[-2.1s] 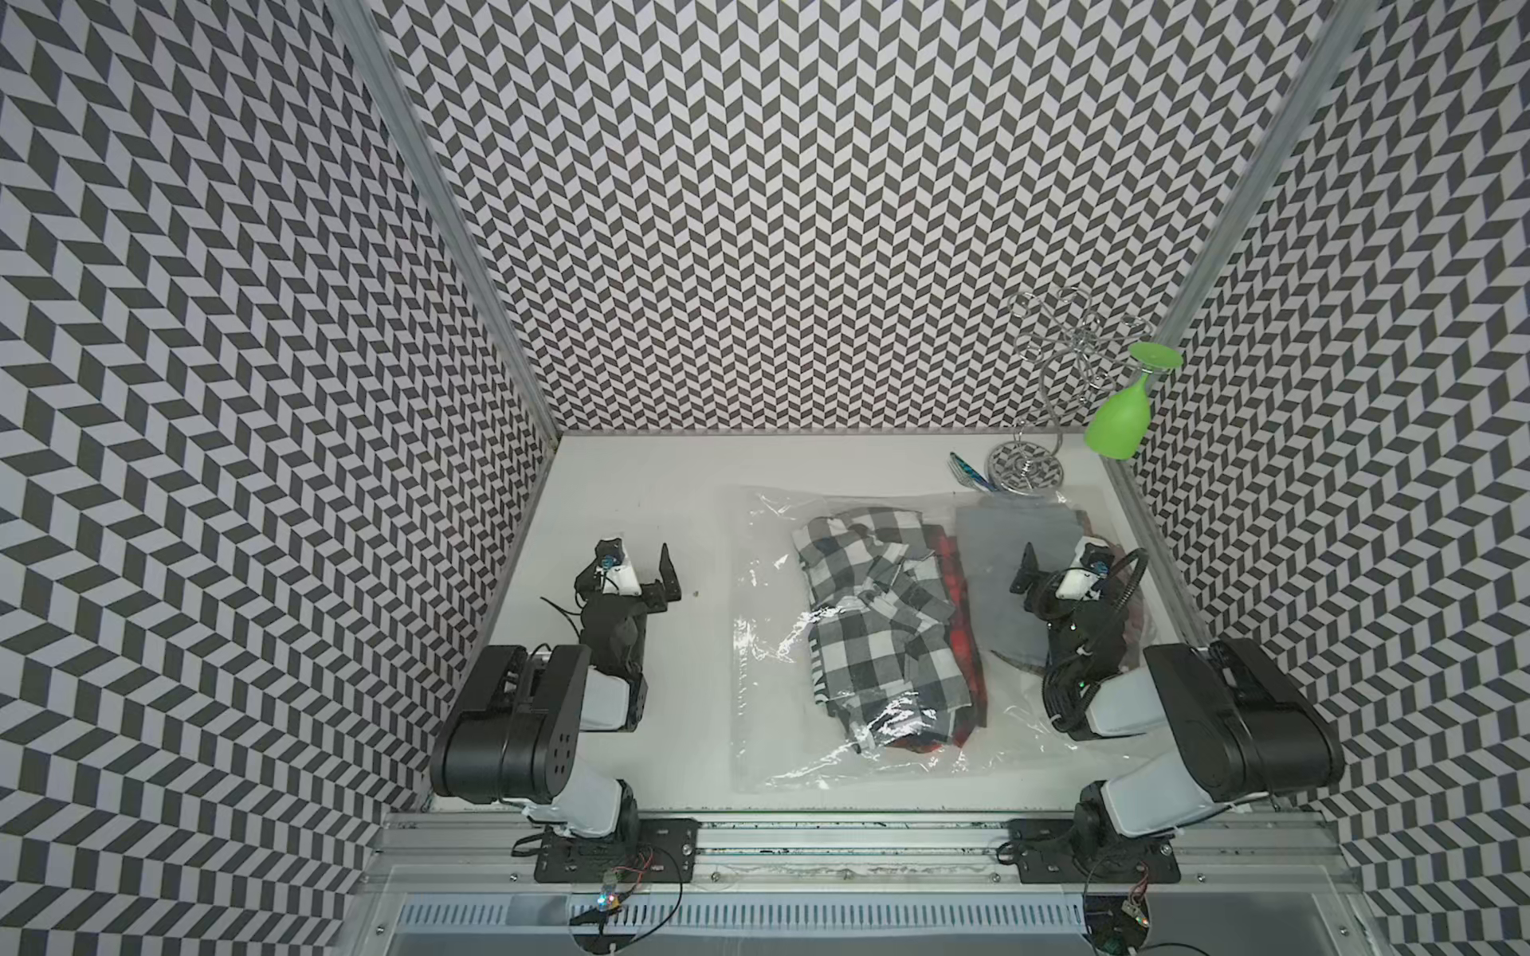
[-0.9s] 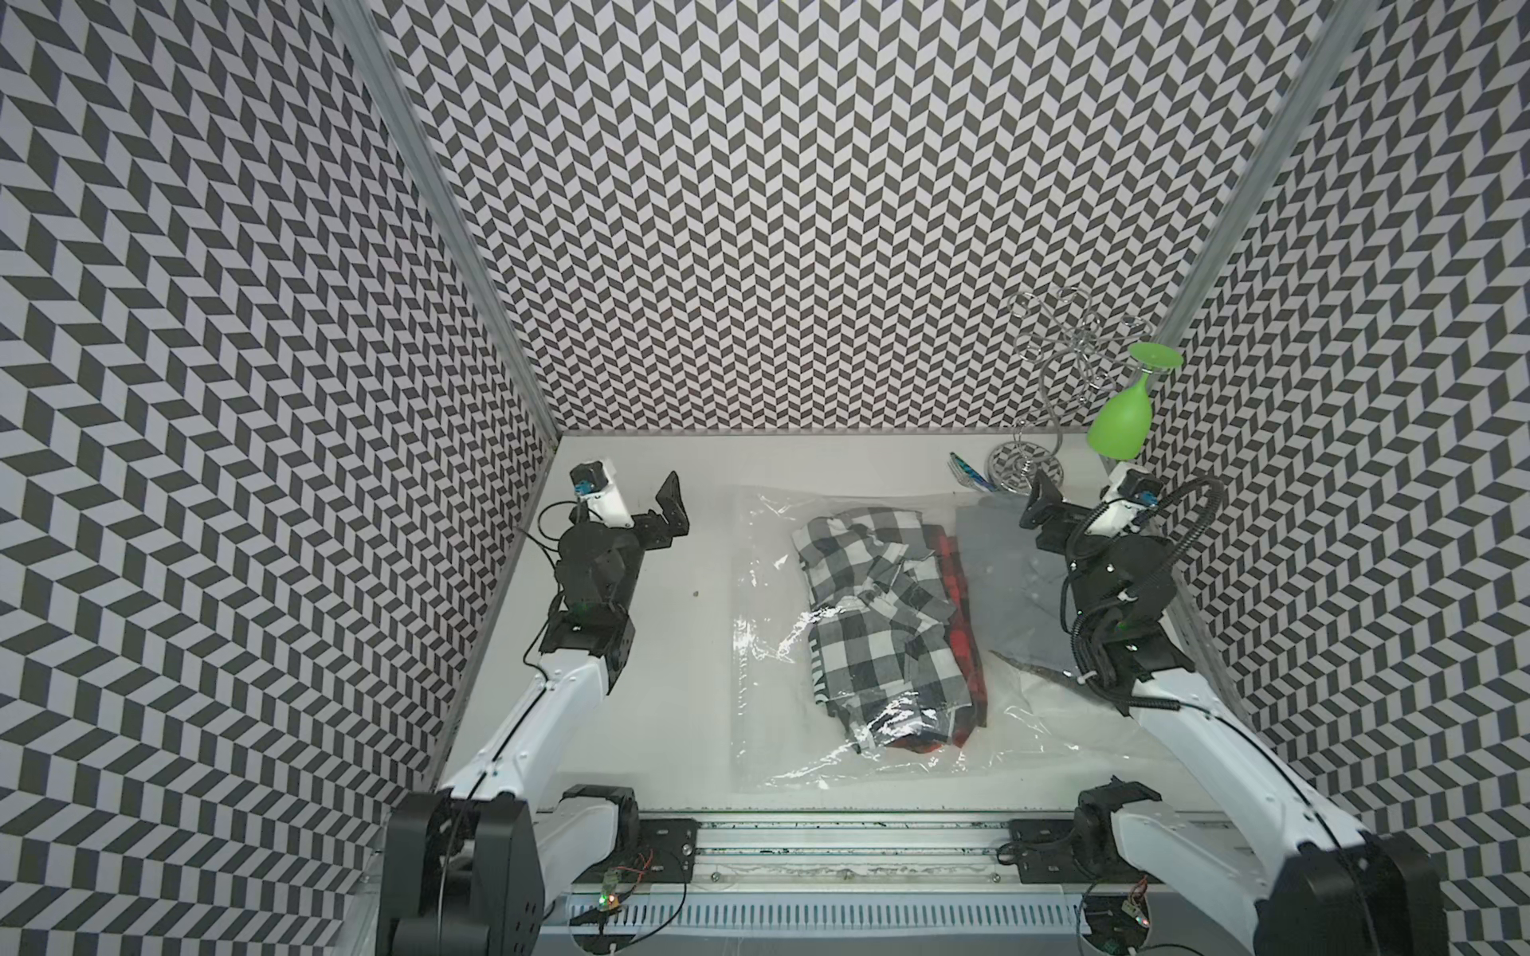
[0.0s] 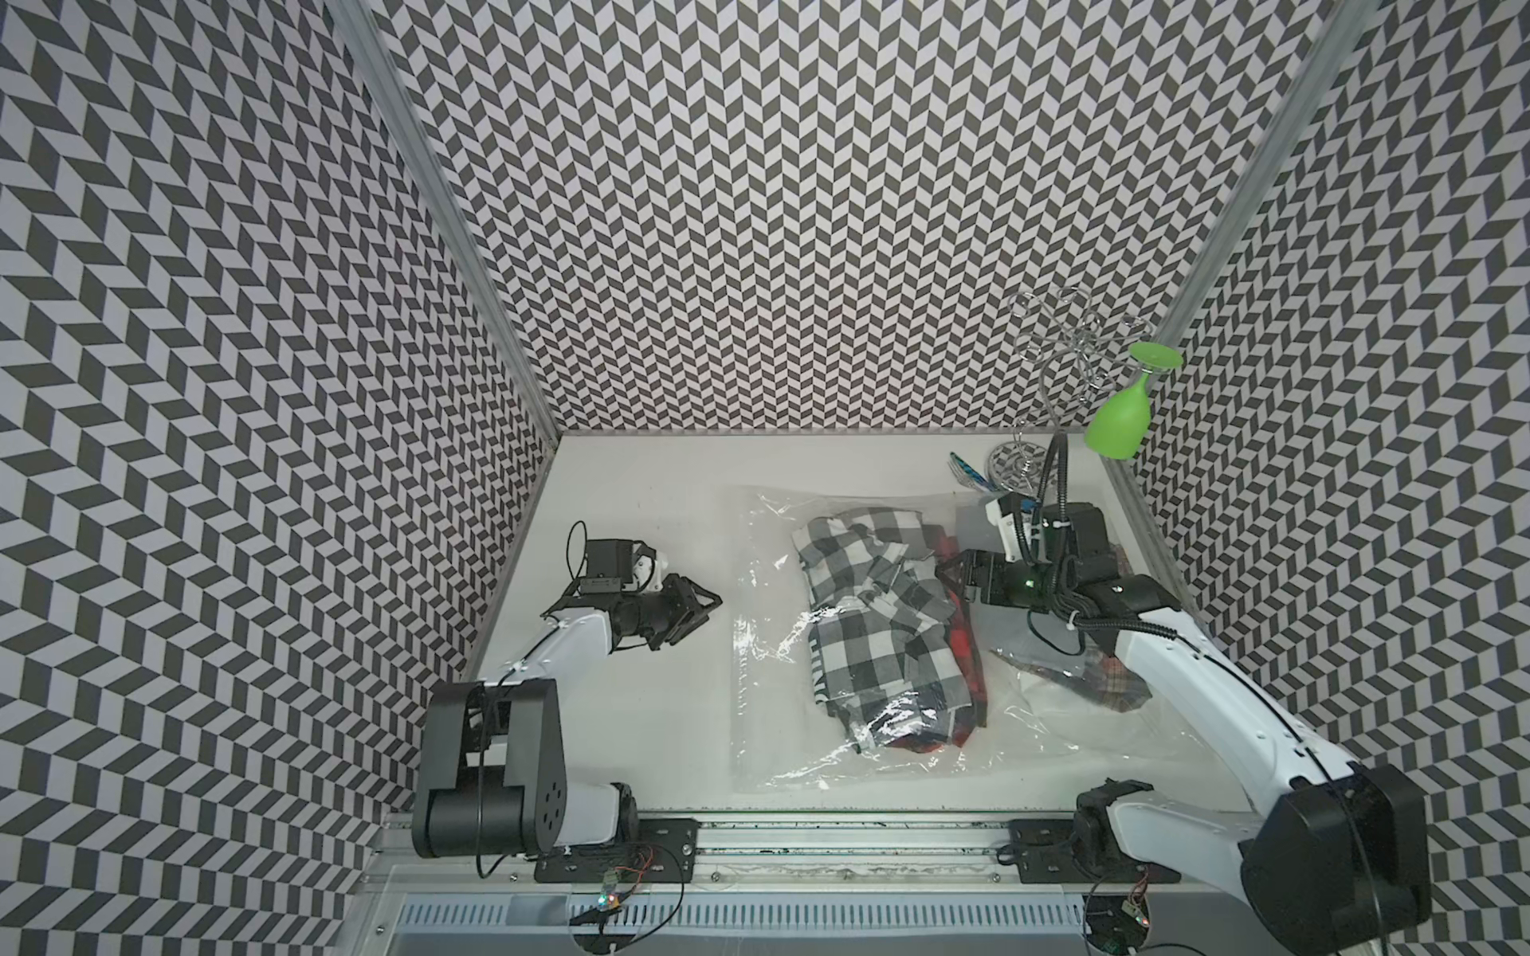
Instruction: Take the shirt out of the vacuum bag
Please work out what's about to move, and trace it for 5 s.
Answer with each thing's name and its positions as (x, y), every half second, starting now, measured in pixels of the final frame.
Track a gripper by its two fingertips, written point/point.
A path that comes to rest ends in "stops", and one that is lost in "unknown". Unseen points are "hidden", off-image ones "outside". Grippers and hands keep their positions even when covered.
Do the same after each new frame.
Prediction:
left gripper: (722, 597)/(710, 617) (746, 607)/(736, 619) (719, 595)/(714, 602) (744, 593)/(742, 604) (790, 597)/(783, 613) (809, 602)/(793, 629) (825, 603)/(811, 629) (828, 599)/(818, 619) (823, 586)/(816, 602) stops
right gripper: (935, 569)/(952, 581) (935, 588)/(947, 597) (937, 591)/(946, 600) (934, 593)/(944, 603) (932, 595)/(941, 605) (929, 595)/(939, 605) (927, 595)/(937, 605) (935, 584)/(944, 593) (947, 575)/(954, 584) (949, 596)/(954, 605) (943, 617)/(948, 625)

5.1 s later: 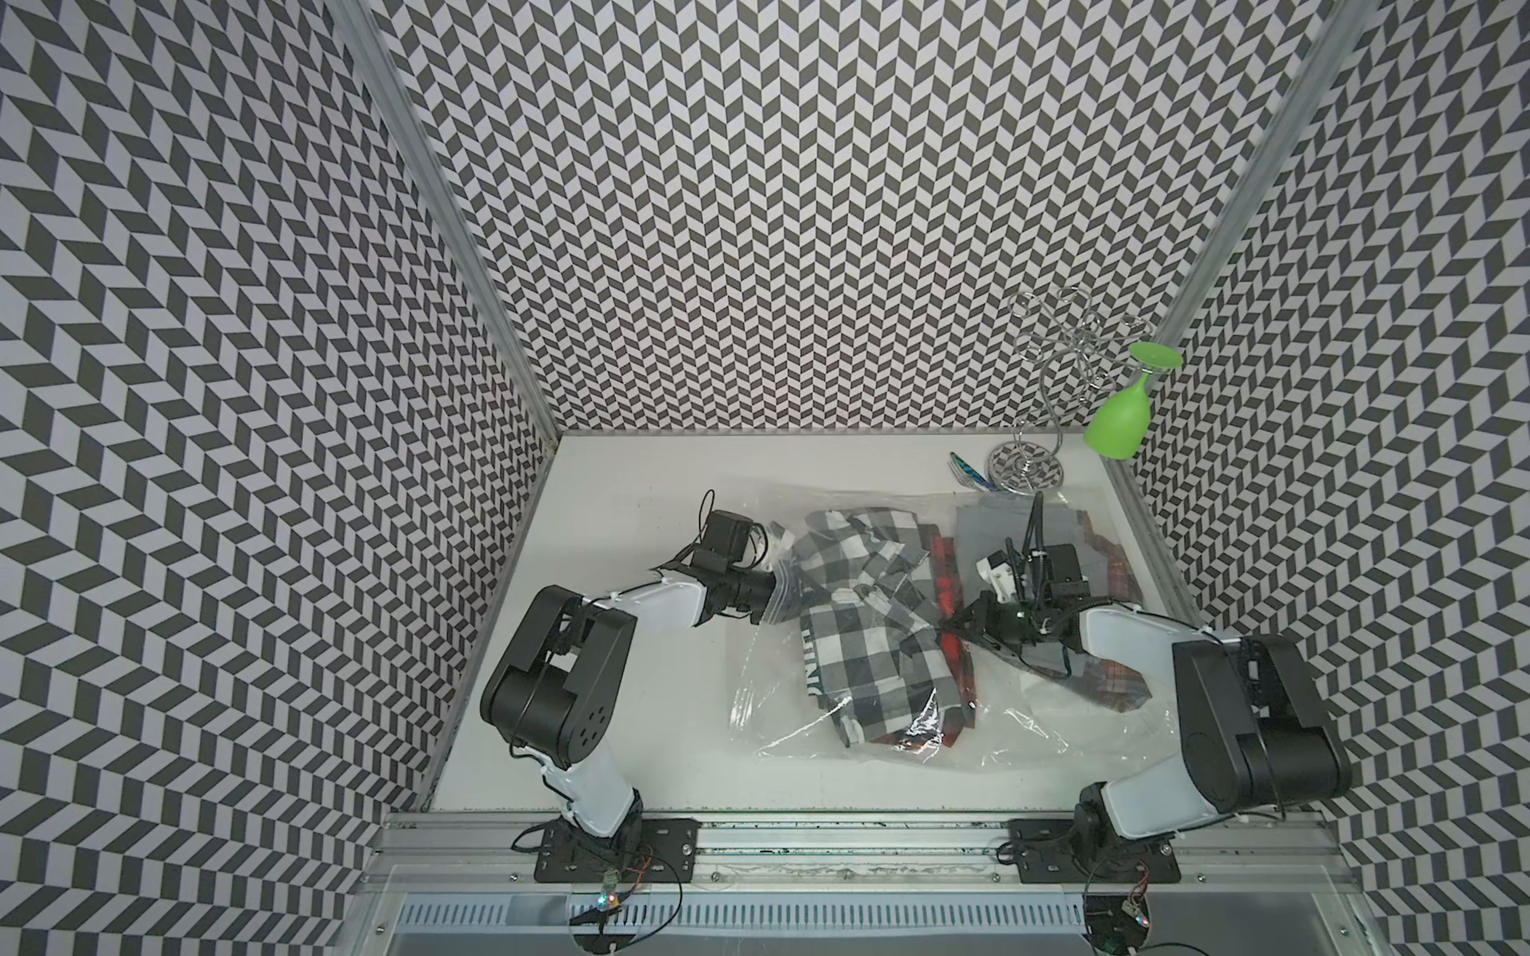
black and white plaid shirt: (875, 624) (874, 626) (873, 629) (873, 626) (865, 624) (827, 631) (743, 627) (680, 621) (637, 614) (652, 605) (657, 602)
left gripper: (830, 588)/(825, 600) (830, 595)/(825, 607) (830, 602)/(825, 614) (837, 607)/(832, 619) (820, 597)/(815, 609) (767, 612)/(763, 621) (678, 616)/(676, 626) (626, 631)/(625, 641) (595, 634)/(595, 644) (625, 586)/(623, 598) (669, 563)/(666, 575)
right gripper: (942, 621)/(947, 629) (942, 621)/(947, 629) (942, 621)/(947, 629) (942, 621)/(947, 629) (947, 619)/(952, 626) (952, 619)/(956, 626) (953, 617)/(958, 624) (955, 608)/(960, 615) (955, 597)/(960, 604) (948, 577)/(952, 585) (941, 554)/(946, 564)

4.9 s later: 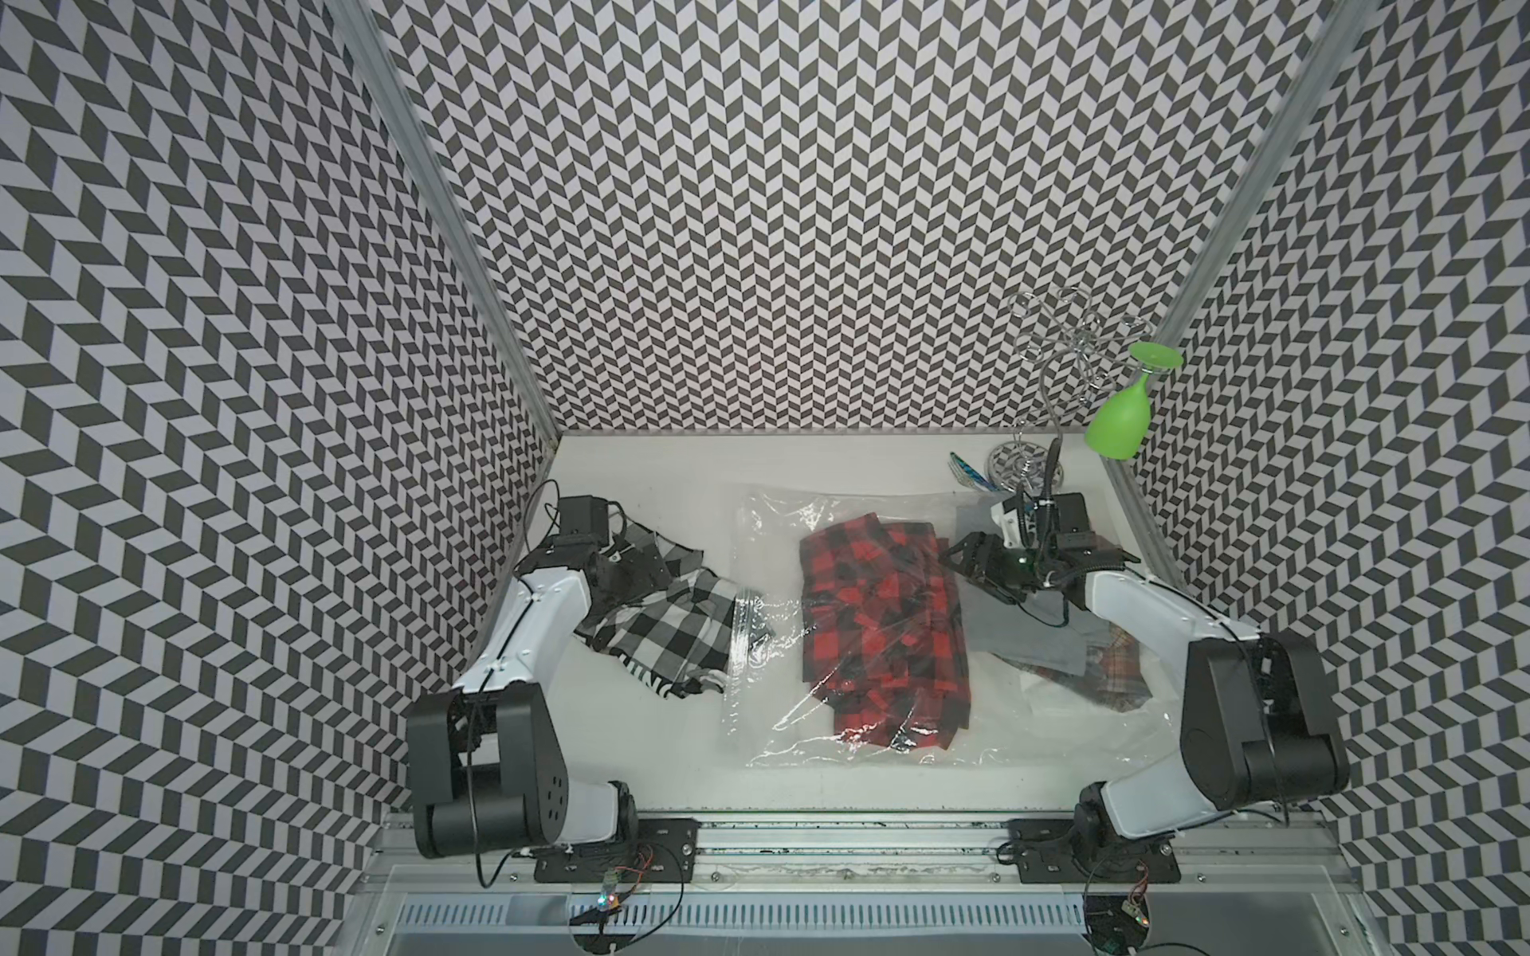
black and white plaid shirt: (657, 607) (656, 580) (654, 552) (658, 519) (679, 484) (680, 485) (667, 490) stops
left gripper: (669, 569)/(667, 581) (667, 542)/(664, 553) (664, 514)/(662, 524) (674, 485)/(671, 495) (714, 464)/(712, 473) (719, 463)/(714, 476) (708, 488)/(696, 510) (714, 595)/(697, 617) (743, 604)/(740, 616) (786, 605)/(777, 627) (812, 604)/(799, 636)
right gripper: (942, 554)/(947, 564) (939, 553)/(944, 562) (937, 551)/(942, 561) (935, 550)/(940, 559) (934, 550)/(939, 559) (932, 551)/(936, 561) (926, 557)/(931, 566) (909, 567)/(916, 575) (912, 572)/(919, 582) (920, 572)/(926, 582) (927, 576)/(931, 585)

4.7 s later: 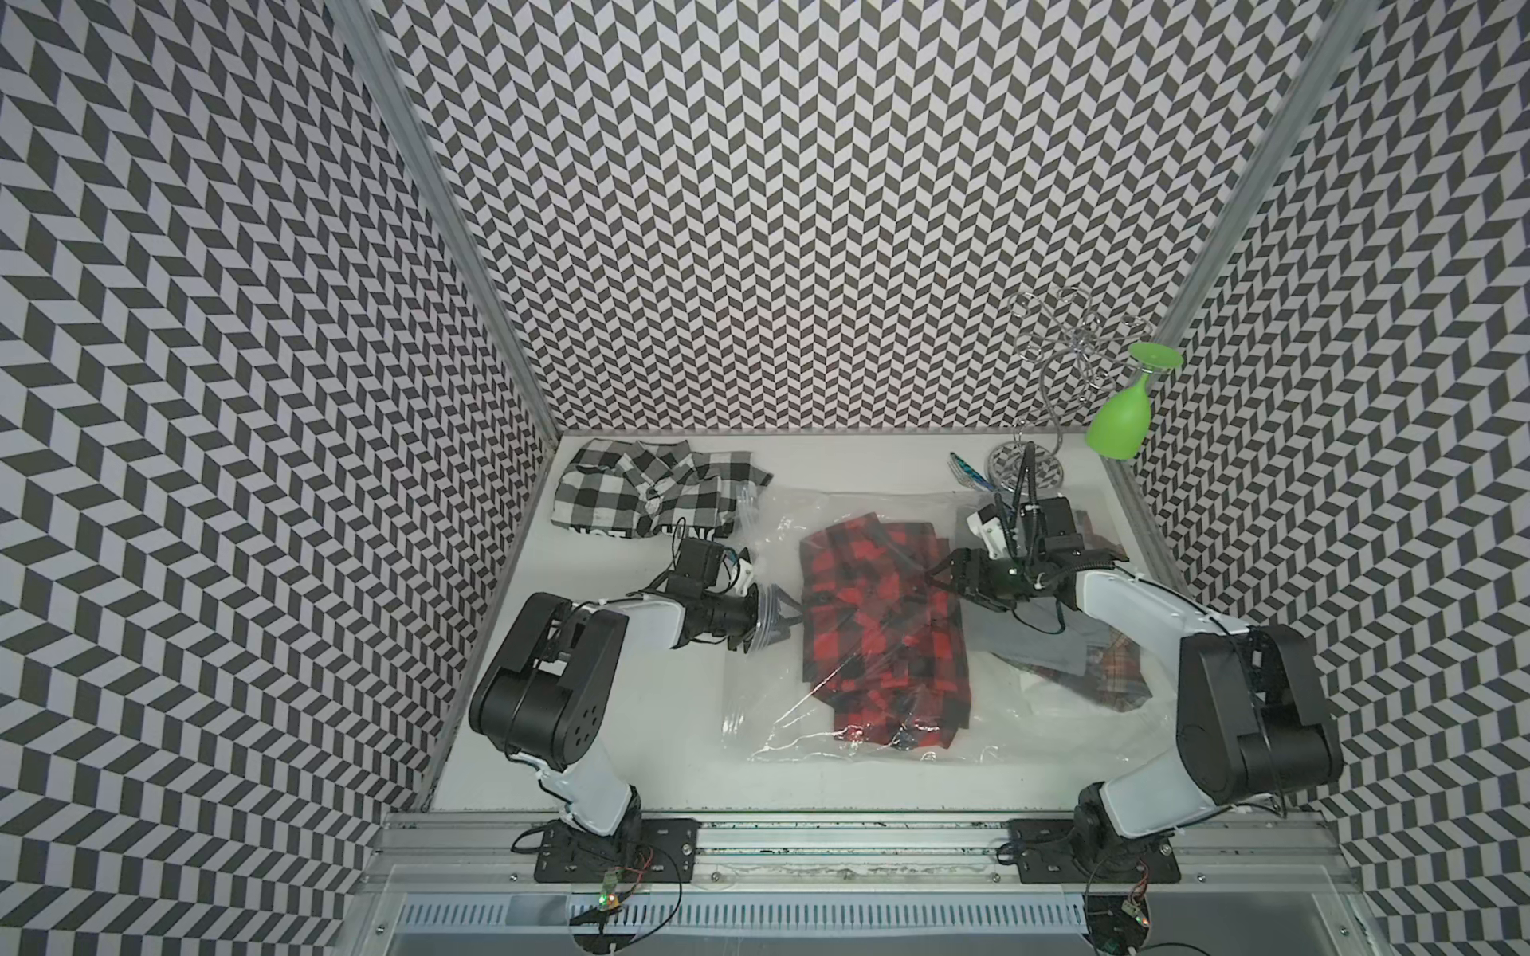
red and black plaid shirt: (884, 633) (884, 633) (884, 632) (882, 630) (880, 629) (880, 629) (871, 627) (862, 626) (857, 626) (854, 626) (833, 625)
left gripper: (801, 607)/(789, 636) (820, 602)/(806, 636) (825, 597)/(812, 629) (828, 590)/(819, 616) (830, 583)/(825, 600) (837, 576)/(832, 590) (828, 576)/(823, 589) (808, 590)/(803, 602) (793, 606)/(788, 618) (788, 612)/(784, 624) (761, 624)/(756, 636)
right gripper: (925, 571)/(930, 581) (927, 578)/(932, 588) (933, 587)/(938, 596) (938, 600)/(943, 608) (942, 614)/(947, 621) stops

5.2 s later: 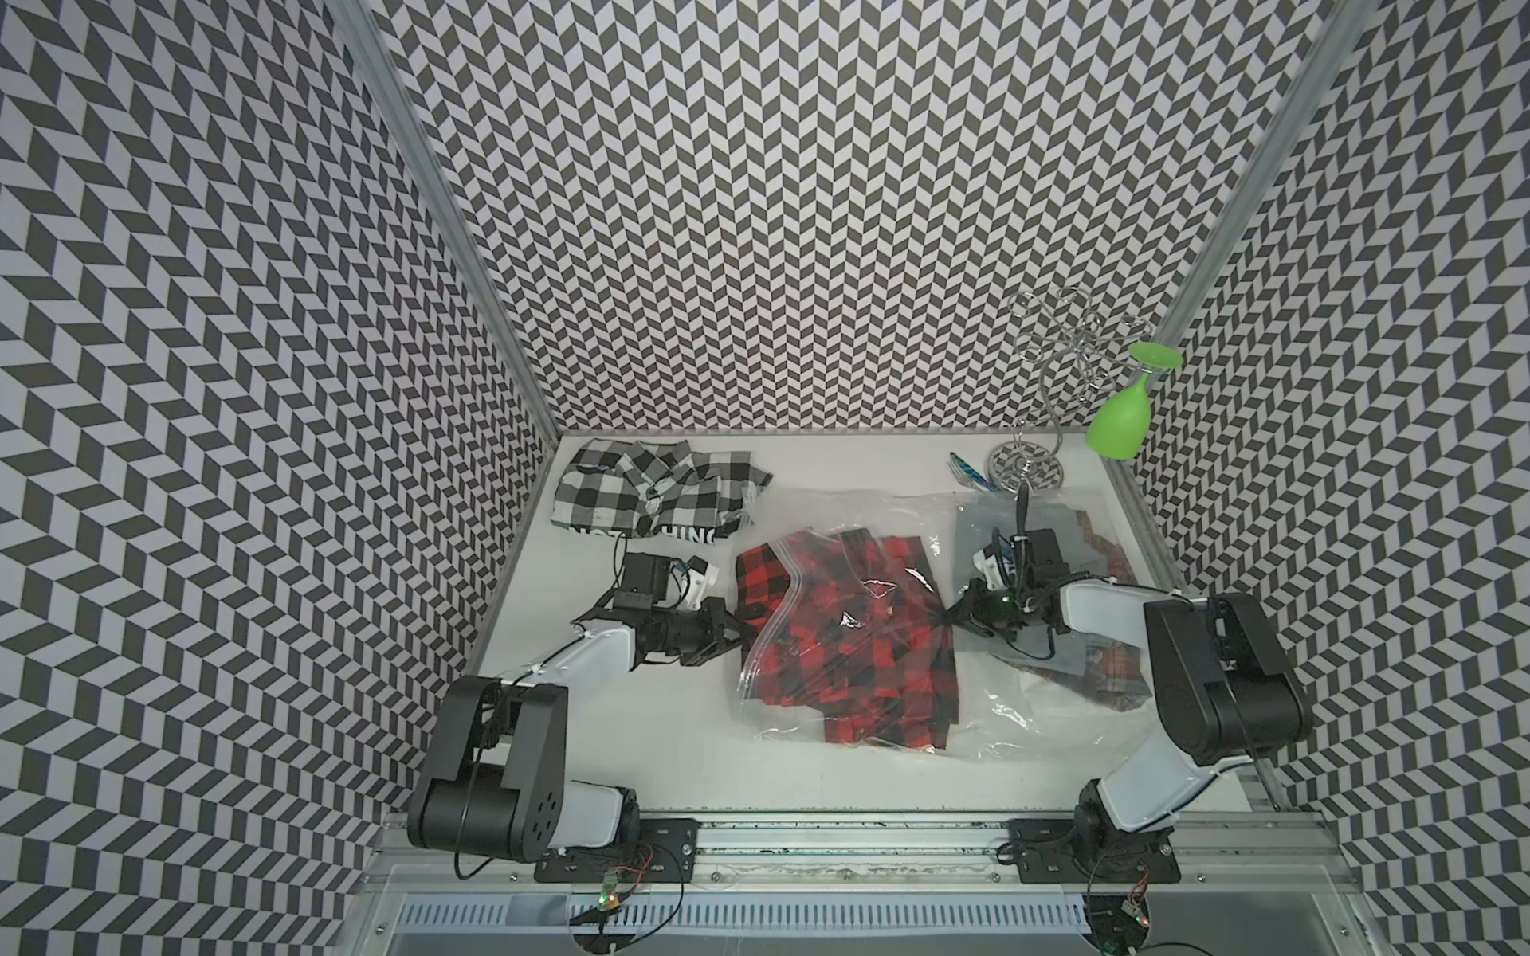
red and black plaid shirt: (820, 624) (743, 629) (708, 635) (700, 636) (700, 636) (700, 638) (669, 643) (641, 645) stops
left gripper: (743, 631)/(739, 643) (677, 648)/(674, 660) (641, 658)/(640, 672) (672, 562)/(664, 582) (708, 541)/(693, 560) (725, 573)/(712, 583) (674, 589)/(663, 598) (655, 543)/(645, 561) (719, 589)/(711, 617) (745, 627)/(740, 664) (745, 632)/(739, 663)
right gripper: (942, 614)/(947, 621) (947, 609)/(952, 617) (957, 607)/(961, 615) (952, 597)/(957, 605) (950, 589)/(954, 596) stops

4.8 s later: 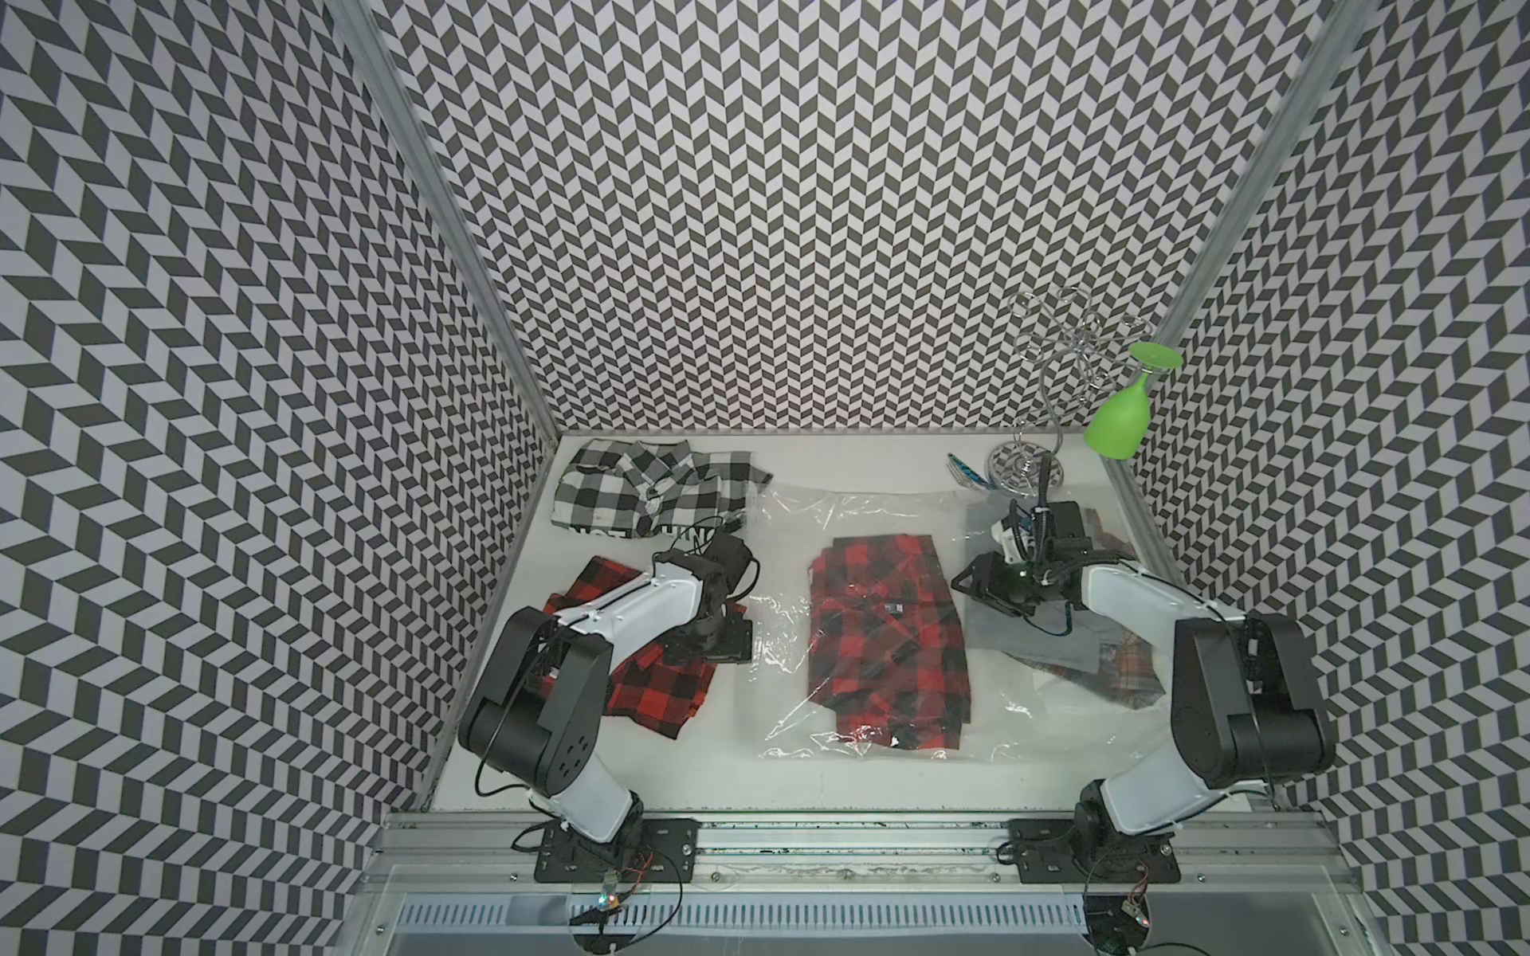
red and black plaid shirt: (636, 643) (645, 645) (652, 641) (640, 603) (638, 531) (615, 503) (585, 488) (569, 484) (625, 469) (676, 463) (691, 468)
left gripper: (751, 626)/(746, 662) (735, 644)/(724, 664) (715, 634)/(703, 647) (679, 556)/(674, 570) (633, 497)/(630, 514) (608, 459)/(603, 474) (588, 431)/(581, 446) (598, 431)/(590, 444) (682, 443)/(672, 454) (744, 457)/(726, 467) (704, 449)/(683, 465)

